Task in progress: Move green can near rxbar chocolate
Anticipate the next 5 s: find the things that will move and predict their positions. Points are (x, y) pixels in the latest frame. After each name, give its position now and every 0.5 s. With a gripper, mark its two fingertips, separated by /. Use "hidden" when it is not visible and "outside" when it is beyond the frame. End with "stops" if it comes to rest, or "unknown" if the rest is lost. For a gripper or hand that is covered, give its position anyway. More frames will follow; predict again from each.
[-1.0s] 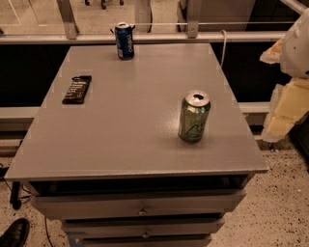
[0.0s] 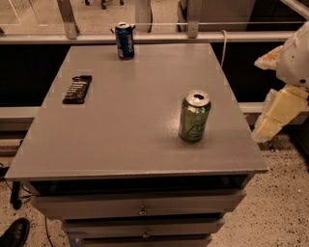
green can: (194, 117) (194, 117) (194, 117) (194, 117) (194, 117) (189, 107) (179, 87) (176, 84) (169, 80) (149, 62) (126, 51)
robot gripper: (256, 137)/(256, 63) (235, 141)/(241, 76) (214, 142)/(226, 87) (195, 139)/(209, 91) (179, 130)/(196, 94) (170, 117)/(181, 84) (160, 94)/(172, 66) (157, 91)/(170, 62) (151, 85)/(164, 57) (133, 66)/(145, 42) (109, 53)/(122, 32)

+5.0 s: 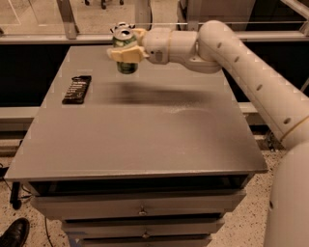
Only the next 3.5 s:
green can: (126, 51) (114, 59) (107, 67) (102, 70) (98, 70) (98, 71) stops
robot gripper: (109, 53)/(122, 32) (97, 60)/(110, 40) (90, 68)/(103, 49) (85, 69)/(98, 52) (82, 69)/(95, 52) (79, 74)/(95, 51) (94, 82)/(113, 50) (109, 86)/(129, 50)

